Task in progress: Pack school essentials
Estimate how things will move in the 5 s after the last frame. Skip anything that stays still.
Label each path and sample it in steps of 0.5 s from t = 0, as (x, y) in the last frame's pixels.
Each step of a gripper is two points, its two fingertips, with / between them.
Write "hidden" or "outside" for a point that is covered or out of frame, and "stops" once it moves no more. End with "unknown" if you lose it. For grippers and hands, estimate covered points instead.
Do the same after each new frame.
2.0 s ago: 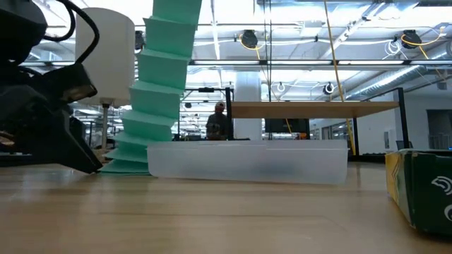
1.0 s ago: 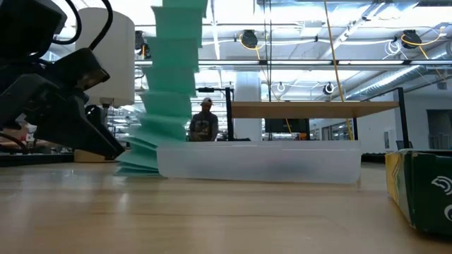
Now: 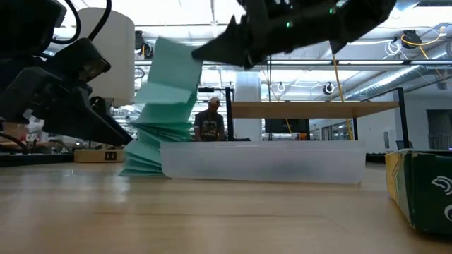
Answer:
green accordion sticky note pad: (164, 115) (164, 127) (163, 135) (160, 145) (157, 154) (153, 162) (150, 169) stops
translucent plastic pencil box: (263, 161) (272, 161) (279, 162) (279, 162) (279, 162) (279, 162) (279, 162) (281, 162) (282, 162) (284, 161) (286, 161)
robot's left gripper: (132, 143)/(122, 143) (139, 132)/(131, 132) (143, 125)/(134, 124) (142, 127)/(134, 126) (142, 127)/(134, 126) (121, 155)/(110, 155) (104, 164)/(88, 163) (107, 162)/(92, 163) stops
robot's right gripper: (192, 55)/(192, 55) (184, 90)/(184, 90) (185, 92)/(187, 94) (175, 94)/(186, 103) (160, 117)/(179, 119) (149, 135)/(167, 130) (138, 143)/(154, 132) (137, 135)/(156, 126) (127, 161)/(145, 149) (147, 162)/(154, 155) (151, 163)/(156, 157)

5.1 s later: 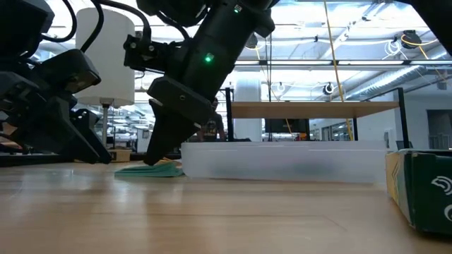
green accordion sticky note pad: (150, 169) (150, 169) (150, 169) (150, 169) (150, 169) (150, 169) (150, 169) (152, 165) (155, 156) (158, 145) (158, 145)
robot's left gripper: (109, 161)/(95, 162) (112, 159)/(99, 159) (113, 152)/(104, 157) (129, 96)/(116, 90) (165, 139)/(154, 150) (165, 163)/(159, 171) (160, 169)/(159, 170) (160, 149)/(159, 149) (161, 147)/(161, 148) (168, 111)/(168, 111) (166, 109)/(166, 109)
robot's right gripper: (150, 163)/(156, 156) (146, 157)/(151, 151) (143, 112)/(152, 113) (168, 111)/(174, 112) (225, 66)/(228, 69) (252, 38)/(253, 45) (253, 38)/(254, 45) (252, 37)/(253, 44) (249, 40)/(251, 47) (195, 94)/(202, 97) (160, 120)/(171, 119)

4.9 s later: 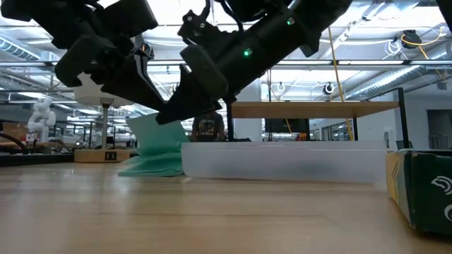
green accordion sticky note pad: (158, 145) (158, 145) (158, 145) (157, 145) (159, 139) (161, 121) (165, 95) (165, 92) stops
robot's left gripper: (166, 109)/(166, 109) (166, 109)/(166, 109) (151, 106)/(143, 111) (149, 119)/(148, 121) (150, 116)/(150, 116) (148, 77)/(148, 77) (158, 17)/(158, 17) outside outside outside outside
robot's right gripper: (159, 121)/(172, 120) (164, 119)/(165, 119) (165, 116)/(165, 116) (164, 117)/(164, 117) (163, 113)/(167, 112) (179, 73)/(191, 68) (190, 88)/(195, 84) (188, 83)/(192, 79) (177, 107)/(181, 96) (177, 106)/(180, 94) (174, 103)/(175, 97)

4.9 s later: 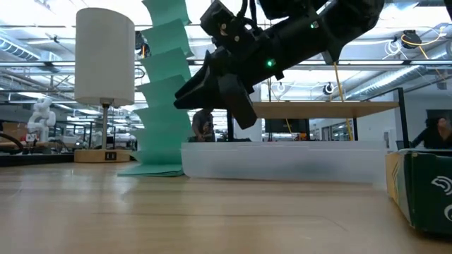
green accordion sticky note pad: (164, 92) (164, 92) (164, 95) (161, 100) (158, 111) (156, 123) (156, 133) (156, 132) (156, 133) stops
robot's left gripper: outside outside outside (154, 23)/(154, 23) (139, 58)/(138, 58) (148, 82)/(148, 82) (146, 85)/(143, 84) (147, 81)/(144, 80) (129, 82)/(124, 78) (142, 93)/(139, 99) (160, 116)/(160, 116)
robot's right gripper: (176, 104)/(177, 98) (172, 109)/(173, 107) (172, 101)/(172, 101) (173, 96)/(173, 96) (170, 92)/(170, 92) (169, 90)/(169, 90) (169, 89)/(169, 89) (169, 87)/(169, 87) (169, 88)/(169, 88) (167, 94)/(167, 94) (167, 94)/(167, 94)

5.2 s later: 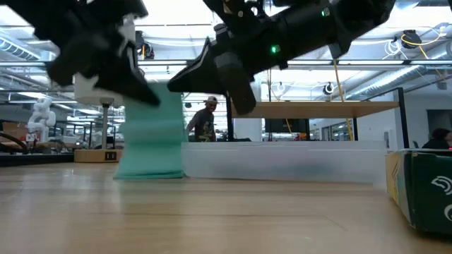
green accordion sticky note pad: (152, 133) (138, 135) (124, 136) (106, 132) (92, 125) (94, 123) (101, 113) (103, 127) (98, 154) stops
robot's left gripper: (160, 105)/(160, 105) (128, 57)/(127, 57) (115, 110)/(112, 110) (108, 106)/(79, 90) (99, 65)/(75, 45) (120, 76)/(98, 73) (124, 44)/(101, 49) (148, 22)/(136, 47) (152, 15)/(136, 50) (128, 84)/(117, 97) (152, 91)/(137, 93)
robot's right gripper: (169, 87)/(170, 85) (188, 67)/(193, 62) (185, 70)/(190, 67) (190, 79)/(194, 75) (181, 66)/(187, 71) (182, 71)/(189, 79) (165, 28)/(173, 42) (158, 10)/(165, 21) (151, 13)/(158, 21) (161, 54)/(167, 60) (174, 85)/(177, 84)

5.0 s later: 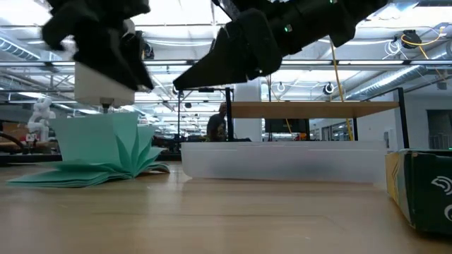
robot's left gripper: (152, 91)/(137, 93) (158, 121)/(152, 123) (125, 118)/(108, 113) (125, 90)/(110, 84) (160, 111)/(154, 113) (130, 133)/(113, 133) (51, 152)/(14, 152) (134, 54)/(124, 54) (140, 99)/(140, 99) (146, 122)/(132, 121) (127, 130)/(125, 130)
robot's right gripper: (174, 85)/(177, 84) (180, 94)/(181, 91) (185, 84)/(185, 79) (186, 85)/(186, 80) (197, 102)/(197, 94) (202, 108)/(200, 100) (201, 108)/(200, 100) (186, 86)/(190, 85) (189, 90)/(190, 90) (192, 94)/(192, 94) (193, 97)/(194, 96)

